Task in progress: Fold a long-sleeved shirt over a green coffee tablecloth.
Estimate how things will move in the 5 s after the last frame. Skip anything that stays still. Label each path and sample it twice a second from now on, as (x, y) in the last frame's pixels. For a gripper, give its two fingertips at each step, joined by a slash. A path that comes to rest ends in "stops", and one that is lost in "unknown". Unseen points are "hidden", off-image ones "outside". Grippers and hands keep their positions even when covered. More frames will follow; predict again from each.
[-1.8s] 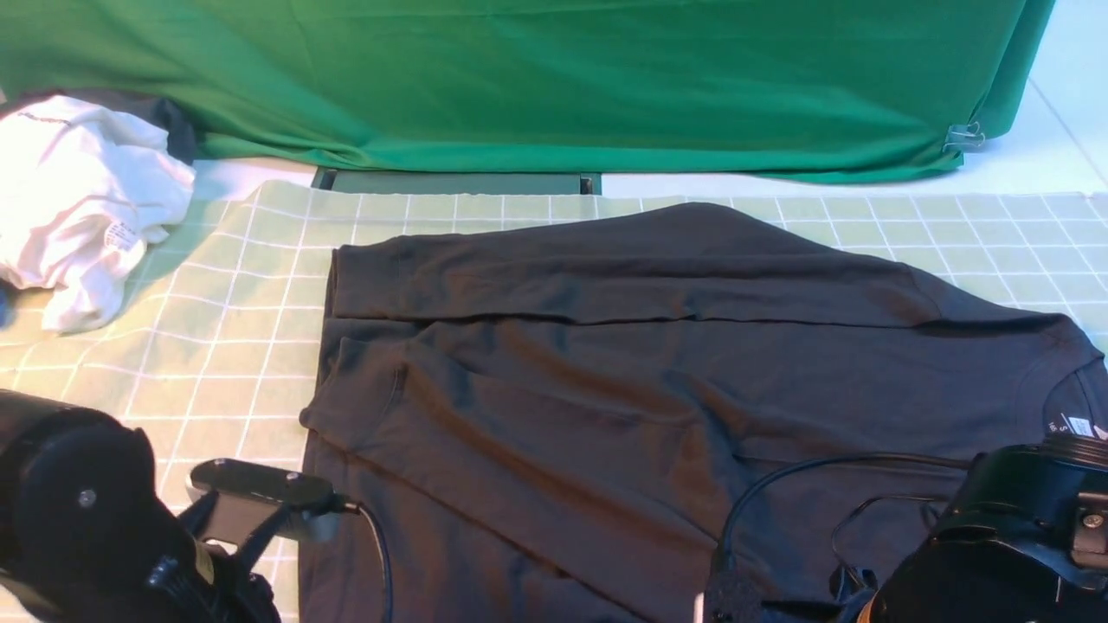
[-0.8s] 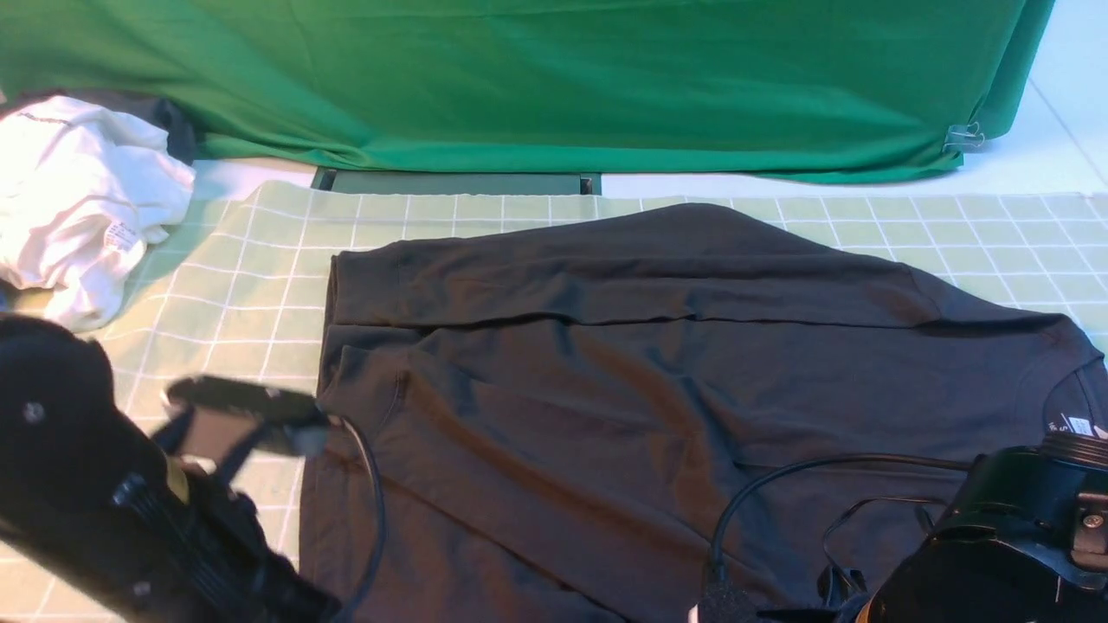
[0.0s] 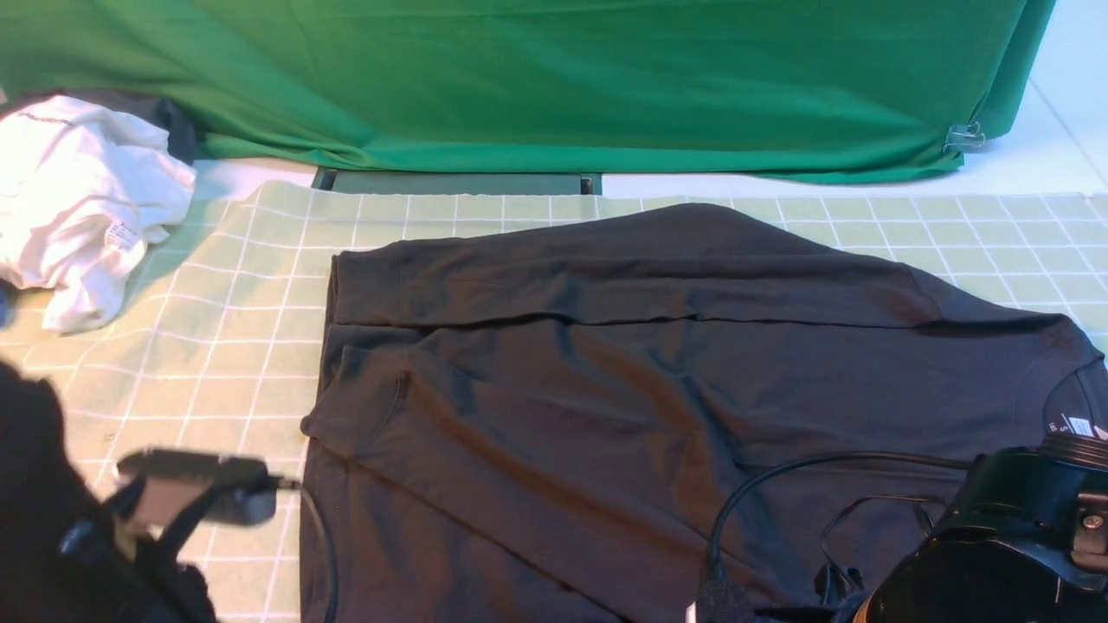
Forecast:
robot's left gripper: outside outside outside outside (311, 434)/(371, 455) (397, 244)/(398, 244) (335, 260)/(384, 259) (346, 277)/(382, 275) (359, 222)/(361, 222) (309, 187)/(312, 187) (315, 315)/(318, 315)
robot's right gripper: outside outside outside outside (786, 580)/(790, 566) (784, 591)/(785, 590) outside outside outside (782, 558)/(797, 543) (832, 489)/(848, 472)

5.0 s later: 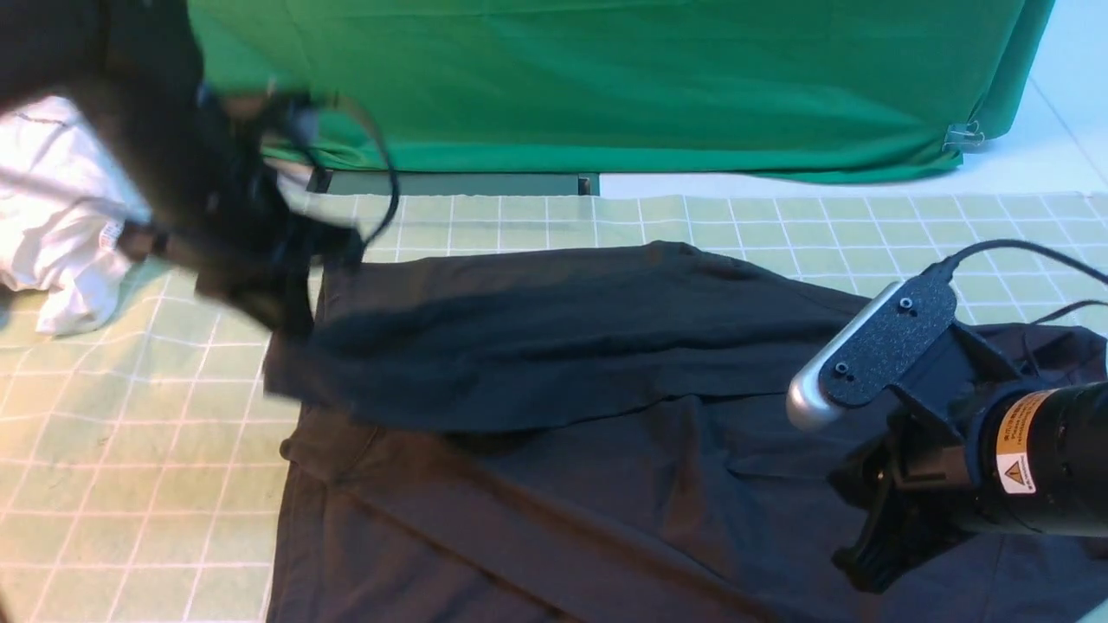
robot's left gripper: (315, 315)/(318, 315) (312, 330)/(317, 329) (314, 308)/(319, 308) (317, 304)/(321, 304) (322, 302)/(326, 302) (319, 307)/(324, 307) (300, 395)/(304, 395) (258, 396)/(303, 402) outside outside outside
robot's right gripper: (832, 489)/(848, 472) (940, 372)/(972, 367) (927, 363)/(971, 374) (926, 369)/(936, 370) (875, 362)/(910, 355) (902, 320)/(904, 319) (912, 321)/(920, 318) (926, 306)/(938, 301) (905, 220)/(911, 217) (855, 383)/(862, 377) (889, 328)/(895, 320)

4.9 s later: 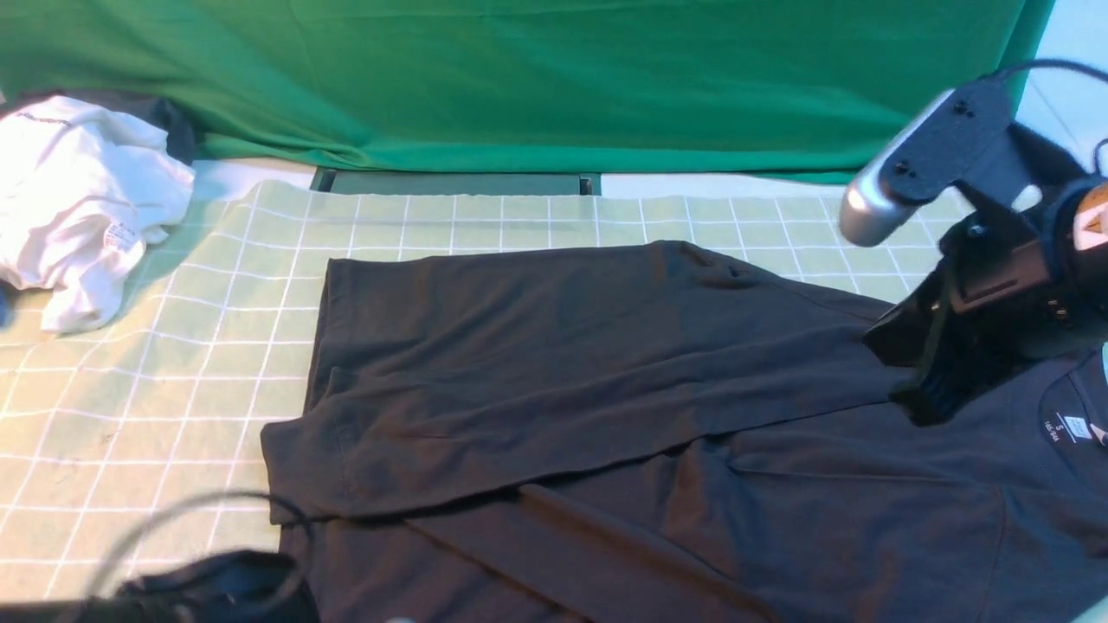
dark long-sleeved shirt: (675, 452) (675, 452) (675, 452) (675, 452) (677, 451) (679, 450) (668, 440) (650, 418) (633, 375) (631, 354) (636, 343)
robot's left gripper: outside outside outside outside (282, 579)/(285, 581) (297, 512)/(299, 514) (295, 517)/(297, 519) (302, 440)/(305, 442) (242, 261)/(245, 262) (270, 186)/(273, 186) (256, 177)/(295, 178)
robot's right gripper: (864, 343)/(870, 336) (988, 466)/(998, 447) (885, 462)/(899, 438) (909, 484)/(919, 461) (1059, 583)/(1068, 543) outside outside (1079, 365)/(1081, 362) (988, 287)/(990, 285) (949, 262)/(950, 261) (934, 236)/(959, 227)

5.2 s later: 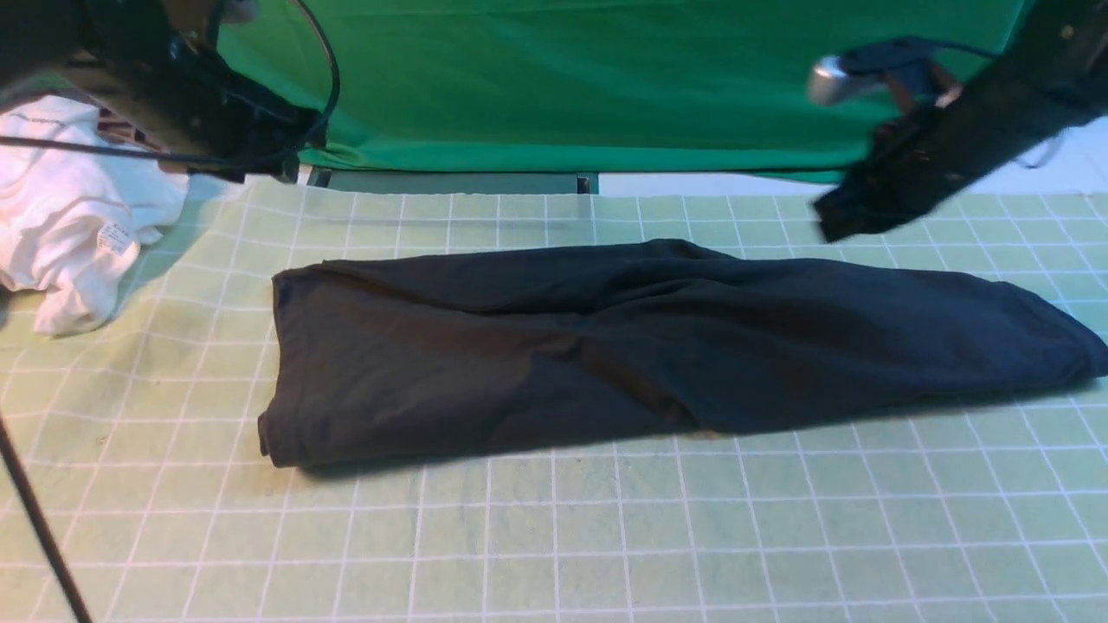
robot's left gripper: (252, 156)/(296, 156) (357, 182)/(375, 183) (363, 202)/(381, 203) (440, 375)/(456, 377) (359, 462)/(377, 465) (412, 364)/(429, 364) (292, 444)/(311, 446) (231, 232)/(253, 233) (42, 270)/(73, 279) (23, 360)/(55, 367) (15, 337)/(48, 344)
robot's right gripper: (816, 232)/(817, 231) (613, 295)/(614, 294) (686, 165)/(694, 162) (729, 271)/(733, 270) (844, 292)/(849, 290) (831, 264)/(837, 263) (923, 360)/(939, 357) (1057, 283)/outside (1010, 362)/(1067, 370) (1025, 352)/(1070, 355) (1028, 357)/(1083, 363)

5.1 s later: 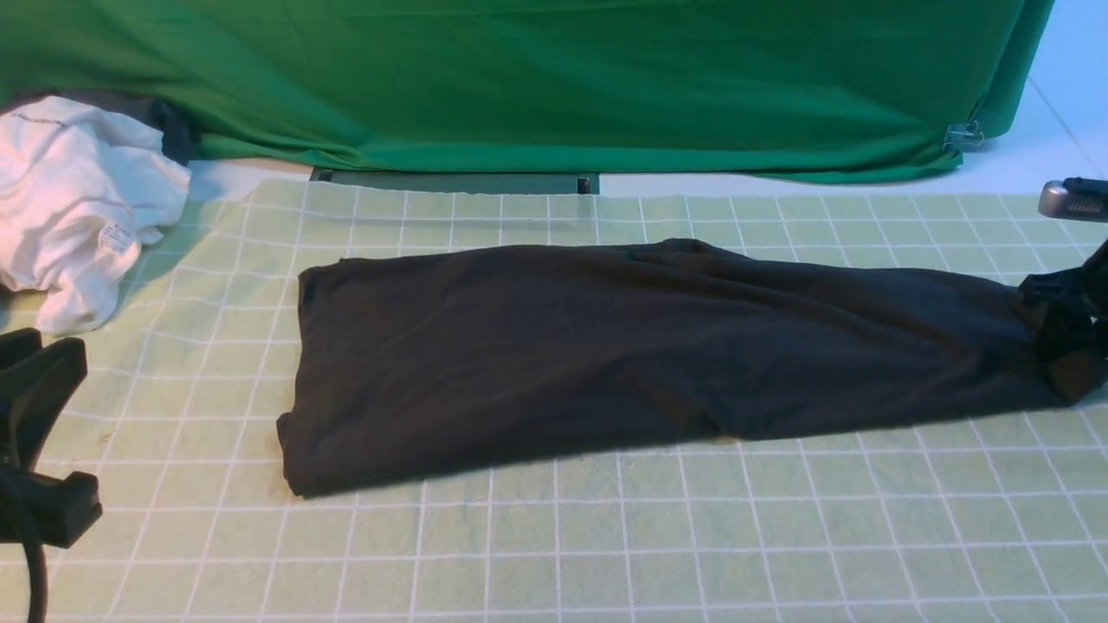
dark long-sleeved shirt: (641, 353) (697, 330) (643, 345) (588, 362) stops
robot's left gripper: (13, 333)/(47, 341) (17, 332)/(51, 339) (17, 332)/(52, 337) (17, 333)/(53, 338) (18, 333)/(53, 338) (20, 332)/(49, 337) (3, 333)/(3, 333) outside outside stops
robot's right gripper: (1031, 360)/(1073, 365) outside (576, 197)/(586, 194) (413, 315)/(425, 308) (419, 283)/(448, 263) (506, 330)/(507, 328) (447, 454)/(448, 453) (555, 186)/(556, 184) (952, 135)/(954, 133) (872, 503)/(874, 500) (1080, 429)/(1088, 424)

